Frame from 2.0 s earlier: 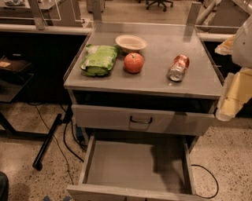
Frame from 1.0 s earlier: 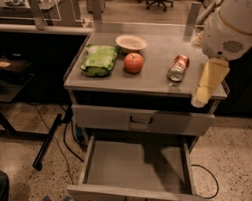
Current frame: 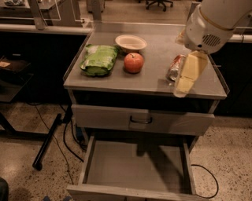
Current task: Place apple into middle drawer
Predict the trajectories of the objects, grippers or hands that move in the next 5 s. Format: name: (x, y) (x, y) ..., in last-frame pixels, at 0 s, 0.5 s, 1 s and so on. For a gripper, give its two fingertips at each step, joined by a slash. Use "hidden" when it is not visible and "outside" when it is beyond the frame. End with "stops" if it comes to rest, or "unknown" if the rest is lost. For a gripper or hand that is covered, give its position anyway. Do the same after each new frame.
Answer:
robot gripper with yellow fingers: (179, 95)/(176, 41) (162, 80)/(163, 34) (151, 75)/(153, 33) (142, 72)/(145, 33) (132, 68)/(136, 33) (127, 70)/(133, 36) (126, 73)/(132, 41) (126, 77)/(132, 45) (127, 80)/(133, 48) (127, 78)/(132, 51) (128, 75)/(131, 57)

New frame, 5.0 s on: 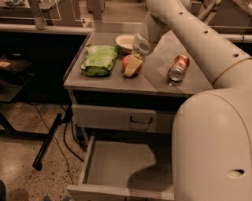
red apple: (132, 65) (132, 65) (133, 66) (134, 69) (134, 75) (132, 80) (130, 88) (126, 105) (125, 111) (129, 133) (133, 150)
robot gripper with yellow fingers: (128, 75)/(131, 57) (128, 75)/(131, 58) (128, 76)/(132, 59) (129, 79)/(132, 62) (128, 86)/(132, 67) (127, 91)/(130, 72) (124, 100)/(128, 80) (118, 119)/(122, 97) (117, 125)/(122, 103) (121, 146)/(125, 125) (124, 162)/(128, 141)

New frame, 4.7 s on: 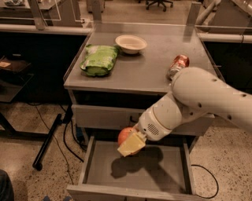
red apple: (131, 141) (135, 154) (135, 163) (133, 168) (131, 174) (131, 175) (131, 174) (131, 172) stops
robot gripper with yellow fingers: (122, 154)/(126, 132) (125, 166)/(129, 145) (125, 173)/(129, 154) (123, 177)/(127, 159) (120, 181)/(124, 165) (119, 181)/(124, 166) (120, 178)/(124, 166) (121, 174)/(125, 165) (121, 172)/(126, 165) stops

